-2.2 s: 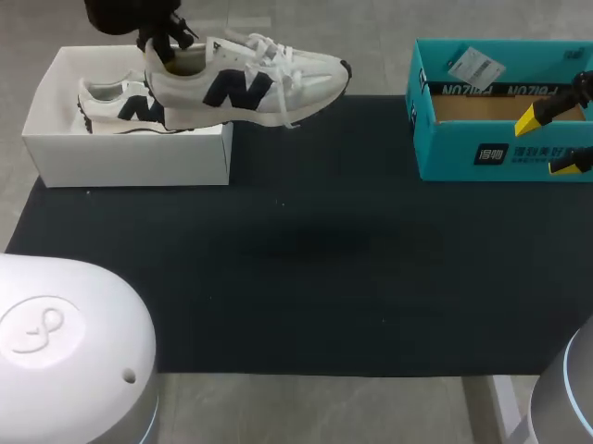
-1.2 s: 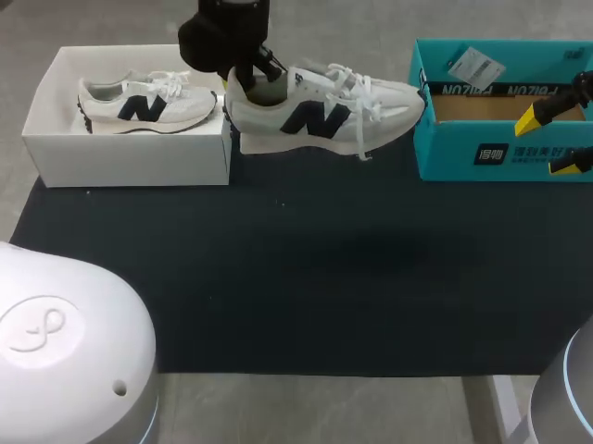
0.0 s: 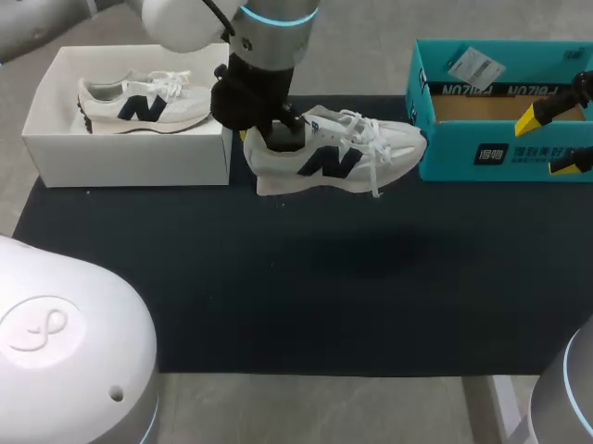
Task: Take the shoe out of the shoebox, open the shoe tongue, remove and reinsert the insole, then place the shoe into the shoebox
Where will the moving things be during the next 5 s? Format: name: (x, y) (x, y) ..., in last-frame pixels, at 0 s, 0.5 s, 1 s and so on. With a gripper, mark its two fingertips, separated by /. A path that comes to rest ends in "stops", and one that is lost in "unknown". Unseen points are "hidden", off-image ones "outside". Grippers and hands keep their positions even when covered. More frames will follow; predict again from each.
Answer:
white sneaker with black logo: (332, 153) (338, 190) (345, 227) (352, 256) (359, 260) (362, 254) (360, 258) stops
robot's left gripper: (252, 143)/(249, 141) (264, 187)/(261, 185) (267, 221)/(265, 219) (279, 240)/(276, 237) (287, 251)/(284, 249) (289, 246)/(286, 244) (288, 250)/(286, 248) (304, 259)/(284, 237) (307, 238)/(268, 213) (310, 216)/(264, 207) (309, 201)/(261, 202)

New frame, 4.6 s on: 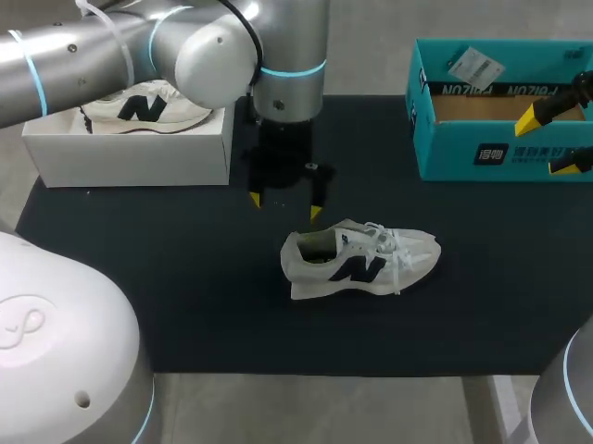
robot's left gripper: (310, 215)/(264, 206) (304, 197)/(256, 202) (275, 200)/(232, 221) (270, 195)/(241, 231) (253, 202)/(242, 240) (252, 229)/(252, 266) (260, 243)/(267, 279) (279, 254)/(287, 290) (293, 255)/(301, 291) (299, 257)/(305, 292) (302, 260)/(306, 292)

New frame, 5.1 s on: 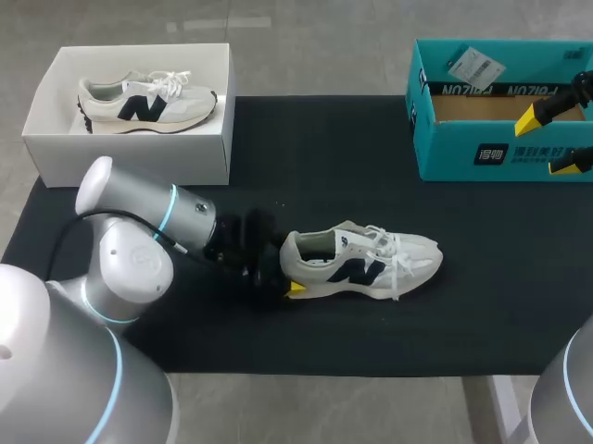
robot's right gripper: (516, 136)/(546, 170) (516, 136)/(546, 170) (516, 136)/(546, 170) (516, 136)/(546, 170) (470, 145)/(510, 177) (406, 148)/(454, 173) (361, 183)/(413, 200) (331, 207)/(383, 217) (320, 222)/(370, 227) (321, 226)/(370, 230) (323, 227)/(372, 230)

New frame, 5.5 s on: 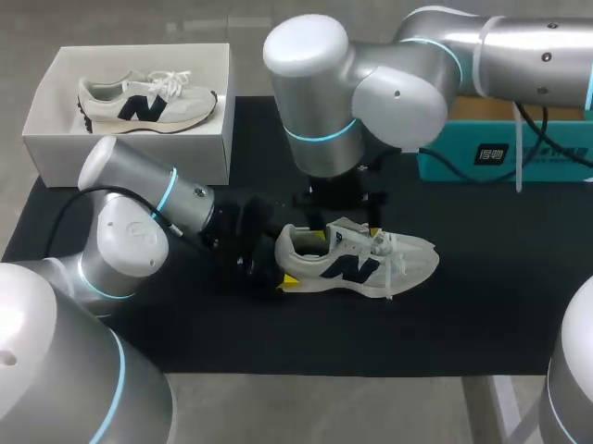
robot's right gripper: (326, 239)/(369, 238) (337, 244)/(354, 243) (351, 237)/(353, 237) (396, 230)/(398, 230) (423, 254)/(425, 254) (413, 254)/(432, 259) (365, 208)/(414, 220) (338, 214)/(388, 208) (336, 212)/(380, 195) (339, 207)/(354, 189) (346, 200)/(346, 200)

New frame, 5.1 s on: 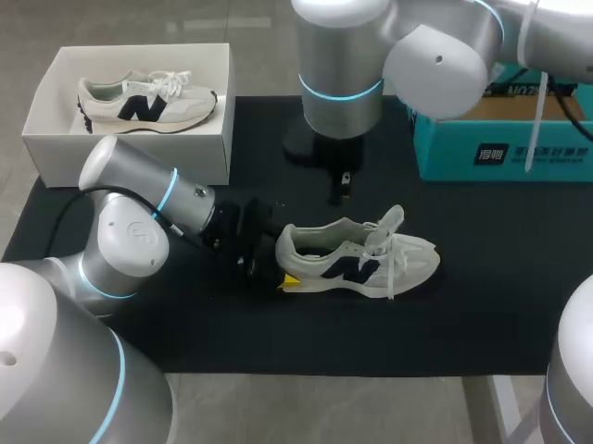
robot's right gripper: (345, 199)/(345, 199) (343, 228)/(343, 228) (338, 227)/(338, 227) (343, 241)/(343, 241) (353, 247)/(353, 247) (346, 265)/(346, 265) (344, 259)/(346, 251) (343, 266)/(345, 250) (341, 278)/(344, 257) (344, 266)/(346, 260) (349, 264)/(349, 263)

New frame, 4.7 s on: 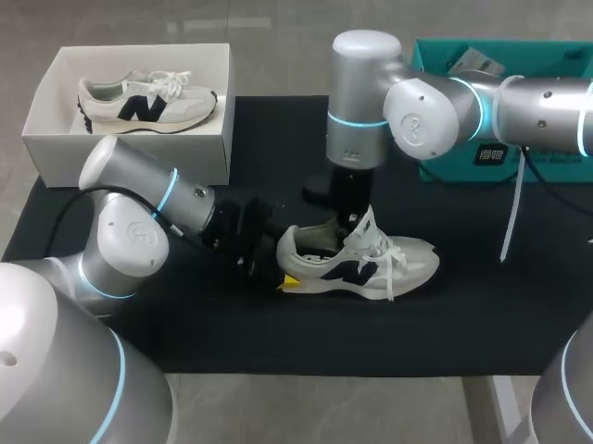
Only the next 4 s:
black insole: (354, 263) (355, 259) (356, 256) (356, 250) (348, 235) (333, 215) (328, 192) (323, 168) (323, 151)
robot's right gripper: (346, 262)/(346, 260) (350, 262)/(351, 262) (352, 248)/(352, 248) (360, 243)/(360, 242) (349, 221)/(349, 220) (331, 201)/(331, 201) (319, 187)/(319, 187) (318, 153)/(318, 152) (324, 136)/(324, 135)

